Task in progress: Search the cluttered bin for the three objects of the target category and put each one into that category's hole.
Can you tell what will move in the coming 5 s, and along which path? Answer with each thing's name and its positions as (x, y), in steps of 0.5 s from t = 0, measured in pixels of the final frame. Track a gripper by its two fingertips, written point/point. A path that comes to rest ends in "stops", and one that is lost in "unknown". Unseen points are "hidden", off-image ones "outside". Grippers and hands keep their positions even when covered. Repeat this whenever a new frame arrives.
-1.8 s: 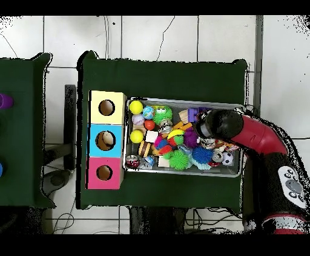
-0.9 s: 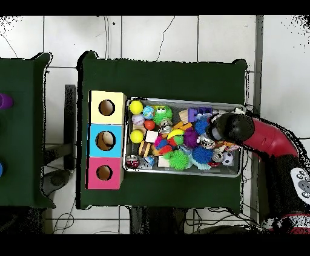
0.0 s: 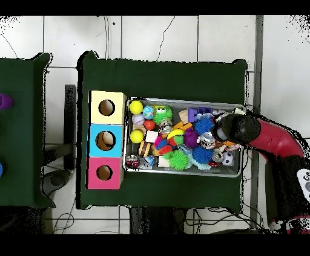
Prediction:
purple plastic block: (199, 114) (199, 114) (197, 114) (195, 114) (194, 114) (192, 114) (188, 113) (186, 113) (182, 112) (174, 109) (166, 108)
blue spiky ball with eyes: (204, 126) (204, 126) (201, 126) (201, 126) (200, 126) (200, 126) hidden hidden hidden (196, 122) (197, 122)
gripper: (220, 125)/(220, 125) (218, 126)/(218, 126) (209, 120)/(209, 120) (210, 117)/(210, 117) (210, 117)/(210, 117) (206, 116)/(206, 116) (202, 116)/(202, 116) (197, 116)/(197, 116) (190, 115)/(190, 115) (179, 113)/(179, 113) (173, 113)/(173, 113)

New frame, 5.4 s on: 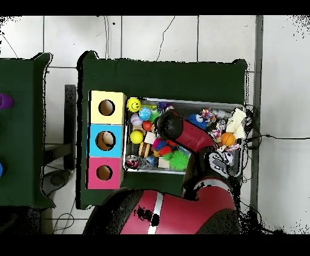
purple plastic block: (165, 108) (171, 109) (174, 109) stops
crushed silver can: hidden hidden hidden (205, 140) (205, 140) (205, 140) (206, 140) (207, 139) (209, 131) stops
gripper: (172, 113)/(172, 113) (174, 114)/(174, 114) (184, 119)/(184, 119) (206, 123)/(206, 123) (216, 135)/(216, 135) (214, 141)/(214, 141) (222, 145)/(222, 145) (216, 154)/(216, 154) (211, 148)/(211, 148) stops

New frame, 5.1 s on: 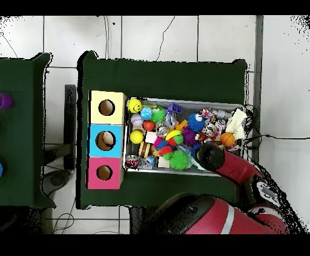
blue spiky ball with eyes: (197, 122) (194, 118) (190, 115) (189, 114) (188, 114) (185, 112) (183, 111) hidden hidden hidden hidden
blue spiky ball: (200, 151) (199, 149) (197, 146) (196, 145) (195, 142) (192, 139) (191, 136) (191, 135) (190, 134) hidden hidden
crushed silver can: (209, 129) (208, 122) (207, 118) (206, 117) (205, 116) hidden hidden hidden hidden hidden hidden
purple spiky ball: (189, 136) (188, 134) (186, 132) (185, 131) stops
gripper: (210, 146)/(210, 146) (204, 138)/(204, 138) (201, 133)/(201, 133) (200, 132)/(200, 132) (196, 129)/(196, 129) (191, 124)/(191, 124) (187, 119)/(187, 119) (183, 117)/(183, 117) (176, 117)/(176, 117) (167, 111)/(167, 111) (165, 104)/(165, 104)

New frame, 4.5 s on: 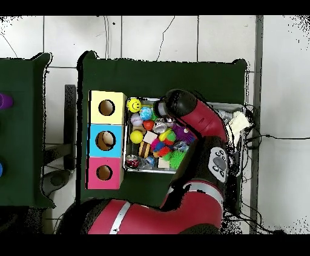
gripper: (167, 111)/(167, 111) (165, 104)/(165, 104) (165, 104)/(165, 104) (182, 114)/(182, 114) (219, 136)/(219, 136) (255, 166)/(255, 166) (246, 173)/(246, 173) (230, 179)/(230, 179) (224, 187)/(224, 187) (219, 192)/(219, 192) (213, 194)/(213, 194)

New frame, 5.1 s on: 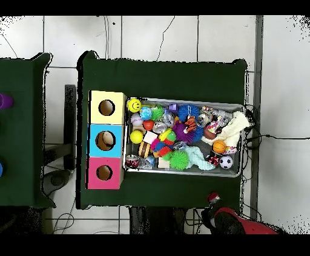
gripper: (213, 194)/(213, 194) (214, 194)/(214, 194) (213, 193)/(213, 193) (213, 192)/(213, 192) (209, 189)/(209, 189) (209, 188)/(209, 188) (213, 190)/(213, 190) (216, 184)/(216, 184) (212, 179)/(212, 179) (208, 154)/(208, 154) (216, 135)/(216, 135)

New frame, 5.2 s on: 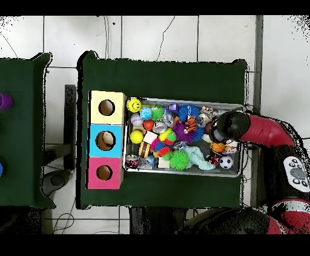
gripper: (219, 134)/(219, 134) (221, 130)/(221, 130) (207, 123)/(207, 123) (198, 122)/(198, 122) (200, 131)/(200, 131) (203, 139)/(203, 139) (199, 131)/(205, 139) (198, 132)/(203, 139) (201, 130)/(206, 138) (202, 120)/(206, 129) (200, 118)/(205, 127)

